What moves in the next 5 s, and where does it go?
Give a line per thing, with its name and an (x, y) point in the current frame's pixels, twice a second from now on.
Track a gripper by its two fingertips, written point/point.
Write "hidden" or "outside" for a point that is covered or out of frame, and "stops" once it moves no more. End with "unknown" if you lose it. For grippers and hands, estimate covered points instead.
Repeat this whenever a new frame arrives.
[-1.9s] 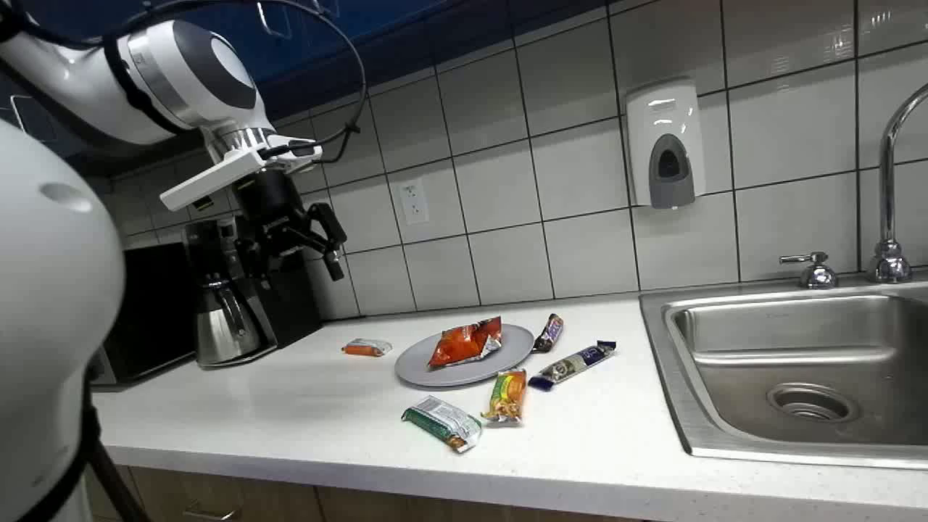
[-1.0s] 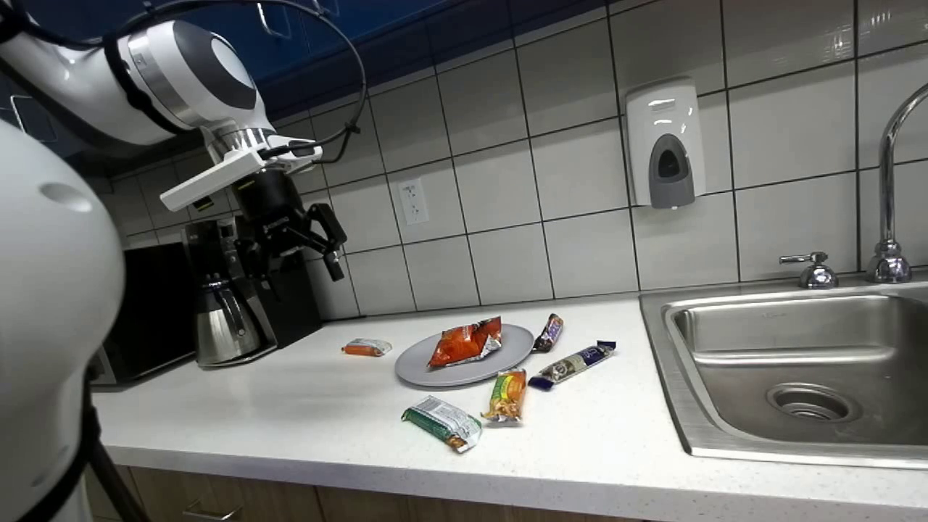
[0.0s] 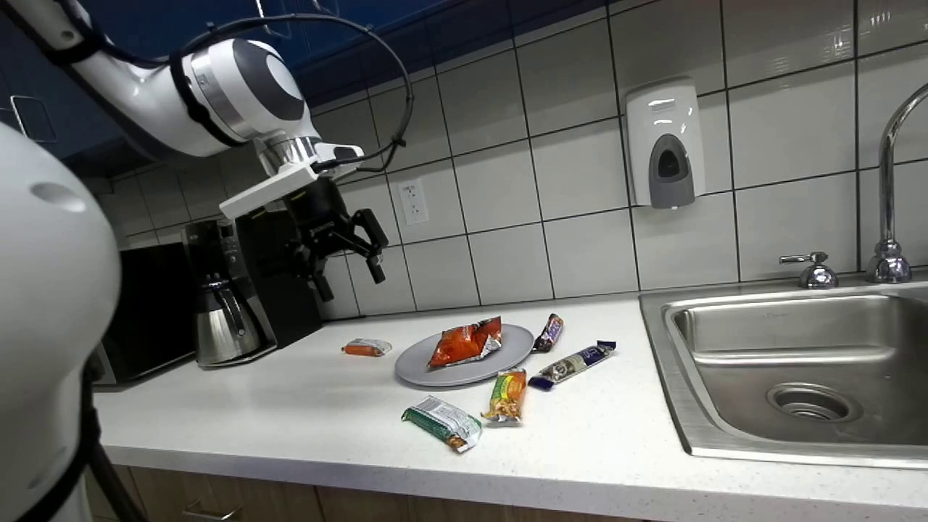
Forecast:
red chip bag: (467, 344) (467, 344) (467, 344) (467, 344) (467, 344) (467, 344) (467, 344) (473, 344) (472, 336) (467, 318) (442, 310)
gripper: (379, 281)/(330, 299) (426, 287)/(381, 300) (452, 292)/(412, 301) (478, 299)/(440, 306) (495, 309)/(458, 312) (500, 315)/(464, 318) (498, 322)/(476, 324) (490, 324)/(488, 324) (485, 321)/(485, 322) (472, 296)/(471, 296) (447, 286)/(446, 286)

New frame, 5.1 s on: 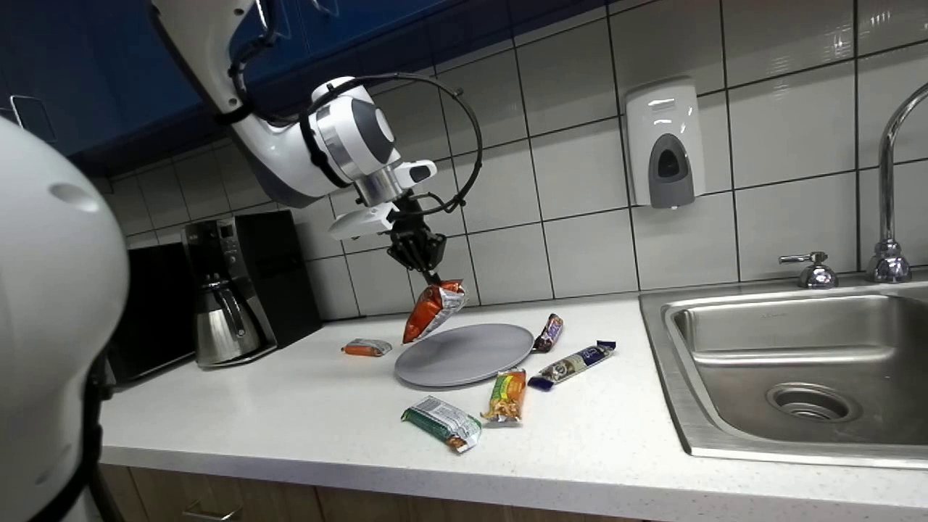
red chip bag: (434, 309) (389, 310) (345, 325) (315, 347) (307, 373) (306, 384) stops
gripper: (436, 285)/(436, 285) (393, 284)/(392, 284) (351, 299)/(350, 299) (321, 318)/(321, 318) (318, 345)/(317, 345) (319, 356)/(313, 356) (328, 344)/(296, 346) (333, 326)/(286, 332) stops

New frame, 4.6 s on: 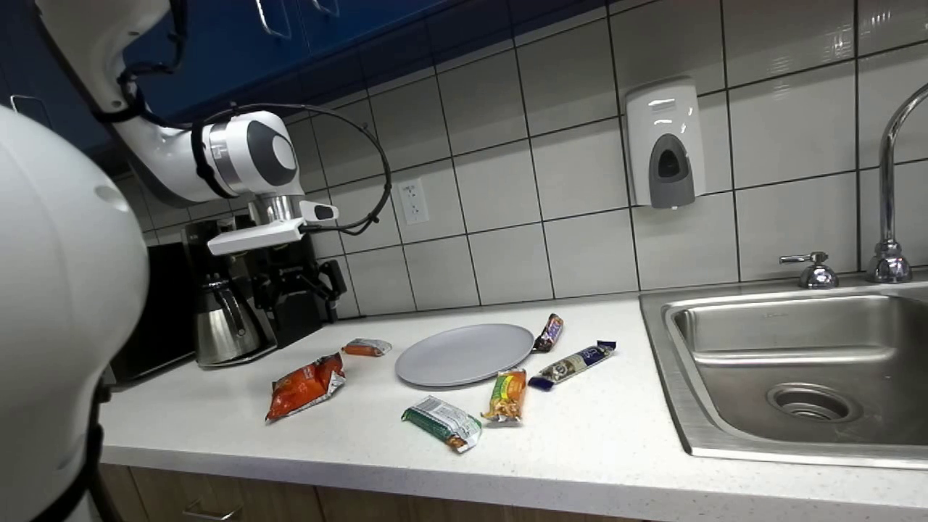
gripper: (333, 321)/(285, 329) (330, 327)/(289, 332) (327, 332)/(301, 332) (337, 329)/(325, 325) (345, 335)/(344, 324) (352, 344)/(358, 328) (358, 346)/(367, 327) (363, 349)/(376, 329) stops

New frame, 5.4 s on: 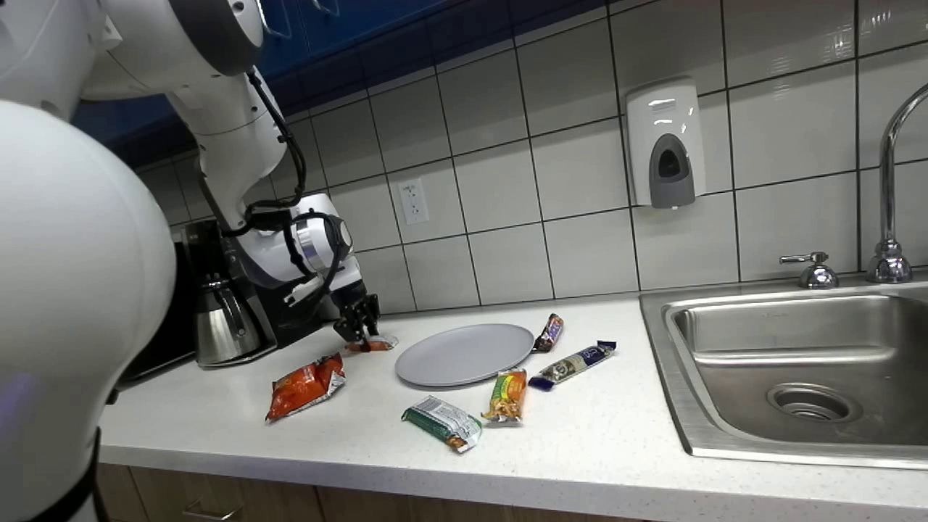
orange and white snack bar: (371, 344) (366, 342) (361, 339) (356, 337) (368, 335) (398, 334) (419, 337) (429, 343) (435, 355) stops
gripper: (367, 349)/(375, 339) (362, 348)/(369, 338) (354, 341)/(360, 332) (354, 341)/(360, 334) (367, 340)/(374, 334) (396, 339)/(403, 333) (422, 340)/(428, 334) (430, 348)/(435, 341) (428, 354)/(436, 341) (416, 345)/(423, 329) (409, 338)/(409, 327)

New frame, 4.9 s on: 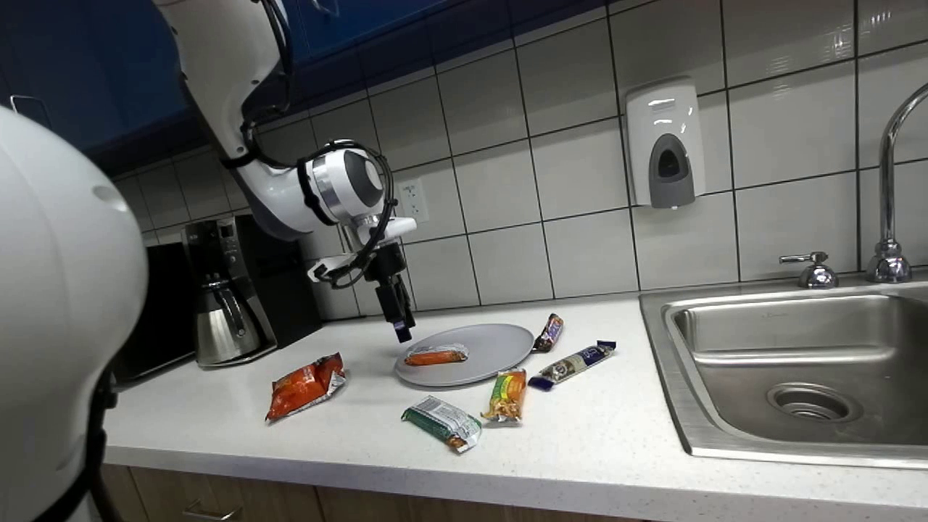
gripper: (408, 339)/(409, 327) (429, 330)/(420, 324) (435, 330)/(425, 324) (435, 330)/(425, 324) (437, 330)/(426, 325) (469, 322)/(448, 318) (499, 320)/(469, 315) (528, 317)/(494, 311) (560, 314)/(519, 309) (576, 318)/(533, 311) (580, 326)/(539, 317)

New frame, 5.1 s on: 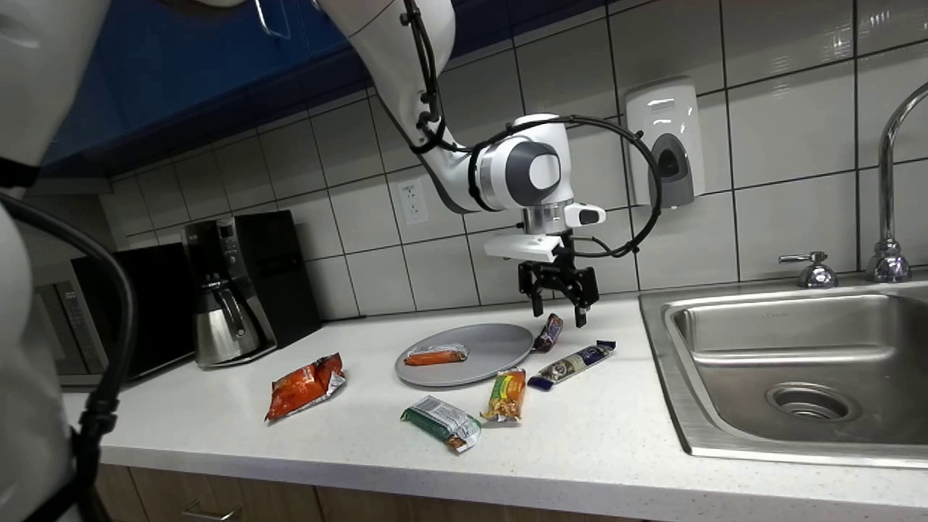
brown Snickers bar: (550, 334) (550, 334) (550, 334) (550, 333) (551, 332) (548, 309) (532, 288) (506, 292) (483, 300) (465, 310) (450, 322)
gripper: (581, 326)/(540, 318) (583, 327)/(543, 319) (577, 332)/(537, 324) (573, 337)/(537, 329) (562, 338)/(549, 335) (559, 316)/(551, 314) (541, 290)/(534, 289) (513, 296)/(507, 294) (490, 305)/(486, 303) (470, 316)/(467, 314) (454, 329)/(452, 326)

